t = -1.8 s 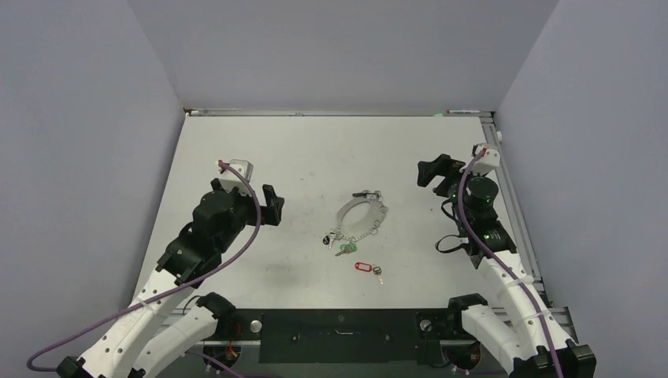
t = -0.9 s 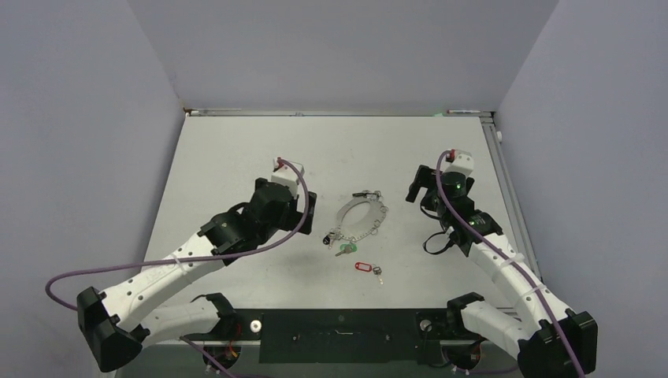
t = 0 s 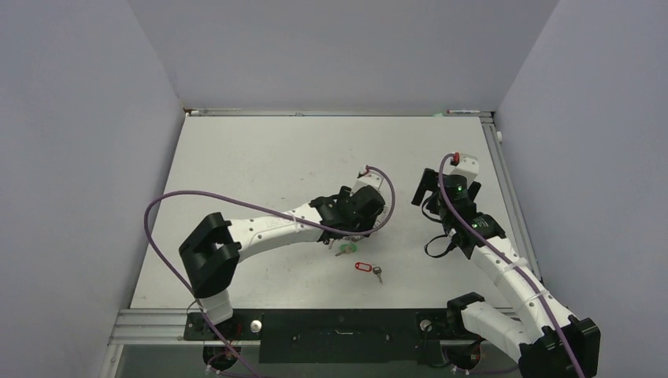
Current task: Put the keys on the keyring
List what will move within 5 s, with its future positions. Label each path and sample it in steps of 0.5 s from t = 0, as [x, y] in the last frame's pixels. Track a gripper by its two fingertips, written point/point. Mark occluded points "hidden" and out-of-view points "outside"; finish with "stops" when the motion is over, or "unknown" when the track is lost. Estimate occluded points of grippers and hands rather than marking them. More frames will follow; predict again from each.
robot's left gripper: [346, 215]/[364, 223] [361, 221]/[376, 229] [370, 224]/[383, 230] [371, 226]/[381, 231] [373, 225]/[380, 229] [378, 222]/[385, 226] [376, 224]/[381, 227] [372, 224]/[378, 227] stops
robot's right gripper: [419, 191]/[450, 199] [419, 192]/[451, 200] [422, 192]/[453, 200] [451, 191]/[483, 209] stops

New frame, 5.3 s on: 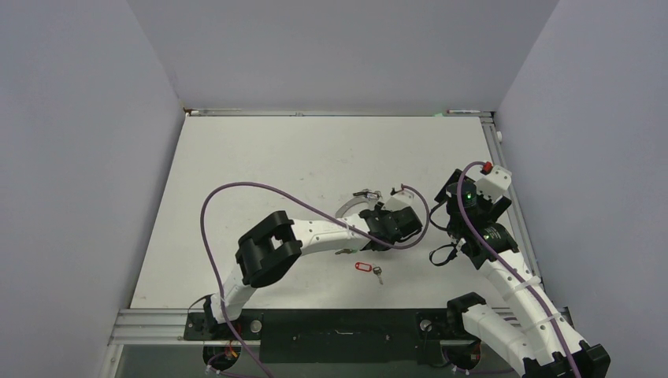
large metal keyring with tagged keys: [360, 217] [360, 217] [360, 217] [361, 217] [363, 215] [361, 231] [361, 240] [361, 252] [347, 251] [339, 246] [359, 262]
robot's left gripper: [371, 226]/[378, 230] [373, 224]/[378, 227] [373, 226]/[377, 228] [372, 227]/[375, 228] [371, 229]/[373, 230] [358, 242]/[359, 243] [361, 240]/[362, 241] [359, 231]/[360, 233] [346, 227]/[347, 228] [338, 223]/[339, 225] [325, 219]/[332, 224]
robot's right gripper: [451, 190]/[482, 208] [450, 190]/[482, 208] [450, 190]/[481, 208] [449, 190]/[481, 208] [449, 190]/[480, 208] [436, 190]/[467, 204] [406, 196]/[433, 199] [392, 198]/[412, 187] [380, 220]/[388, 199] [350, 249]/[352, 230] [350, 220]/[361, 209]

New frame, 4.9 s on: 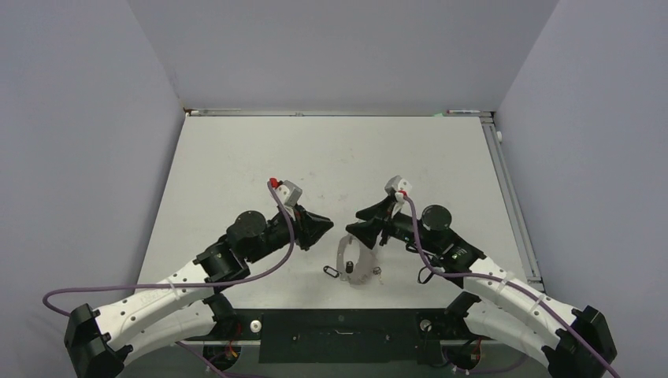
large metal keyring with tagged keys: [356, 260] [372, 268] stops
robot's left gripper: [329, 219]/[332, 222] [313, 227]/[332, 236] [319, 234]/[337, 243] [319, 234]/[337, 243] [316, 236]/[334, 245] stops
robot's right gripper: [347, 226]/[356, 213] [389, 228]/[408, 232] [398, 255]/[414, 261] [390, 264]/[404, 271] [393, 266]/[399, 269] [390, 263]/[393, 264] [385, 262]/[399, 269] [388, 269]/[397, 274] [387, 270]/[393, 275] [390, 271]/[393, 274] [393, 262]/[395, 263]

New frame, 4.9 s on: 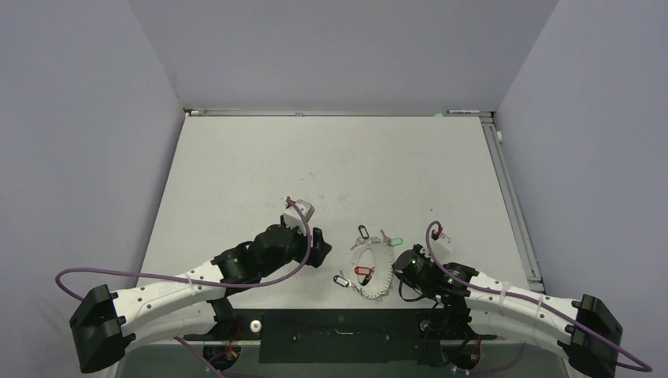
large metal keyring with tagged keys: [371, 267] [366, 261] [359, 237] [344, 235] [335, 249] [337, 258] [337, 256] [339, 260] [336, 266] [334, 264] [331, 271]
key with red tag: [369, 270] [369, 273] [390, 251] [390, 251] [390, 251] [390, 251] [390, 251] hidden hidden [390, 251] [390, 251]
robot's left gripper: [311, 236]/[330, 246] [308, 228]/[327, 238] [297, 219]/[318, 236] [300, 219]/[320, 250] [317, 215]/[337, 242] [332, 226]/[341, 247] [340, 242]/[341, 245] [339, 243]/[342, 255] [339, 253]/[340, 256] [335, 252]/[335, 254] [330, 257]/[331, 260]
robot's right gripper: [394, 266]/[397, 267] [380, 242]/[383, 242] [364, 225]/[367, 224] [346, 223]/[348, 221] [339, 228]/[341, 225] [340, 234]/[342, 231] [337, 242]/[338, 239] [334, 251]/[335, 247] [332, 258]/[334, 248] [351, 252]/[360, 224] [337, 267]/[341, 245]

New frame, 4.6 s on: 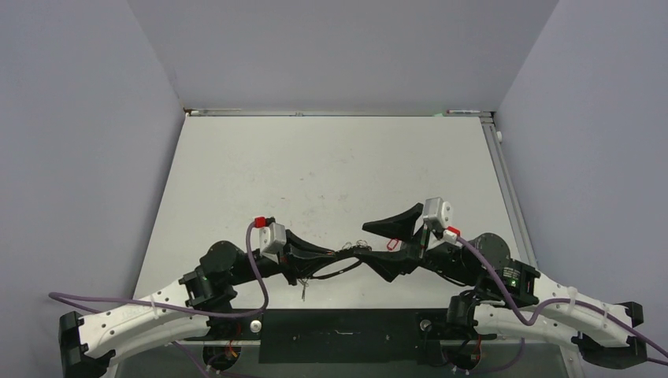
large metal keyring with tagged keys: [334, 263] [330, 272] [326, 279] [325, 278] [327, 272] [327, 270] [332, 268] [335, 270] [331, 273] stops
robot's left gripper: [335, 253]/[335, 255] [329, 261]/[329, 263] [327, 267]/[327, 270] [326, 266]/[327, 269] [317, 254]/[322, 277] [319, 251]/[323, 270] [321, 247]/[324, 259] [323, 253]/[325, 264] [326, 254]/[327, 265] [327, 257]/[328, 263] [328, 256]/[328, 258]
robot's right gripper: [352, 251]/[360, 226] [334, 269]/[338, 244] [327, 268]/[328, 255] [325, 267]/[325, 262] [329, 267]/[329, 263] [330, 260]/[331, 256] [331, 258]/[332, 254] [334, 259]/[335, 255] [332, 263]/[333, 259] [330, 266]/[331, 261] [329, 269]/[329, 259]

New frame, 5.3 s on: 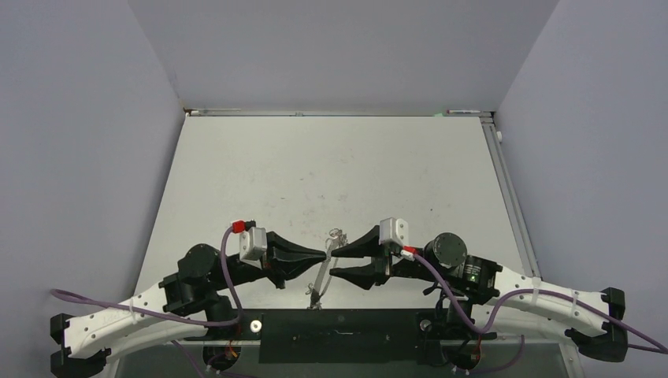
large metal keyring with tagged keys: [326, 269] [339, 281] [344, 280] stops
robot's left gripper: [325, 253]/[326, 255] [319, 247]/[320, 250] [295, 228]/[316, 246] [282, 235]/[303, 255] [283, 237]/[304, 257] [286, 238]/[306, 257] [321, 232]/[340, 251] [360, 248]/[366, 265] [364, 254]/[368, 265] [363, 256]/[365, 265] [365, 259]/[366, 261]
robot's right gripper: [329, 271]/[331, 253] [328, 266]/[331, 249] [351, 256]/[369, 248] [368, 266]/[381, 262] [360, 270]/[373, 264] [368, 260]/[380, 259] [377, 242]/[400, 248] [398, 233]/[422, 241] [401, 234]/[424, 241] stops

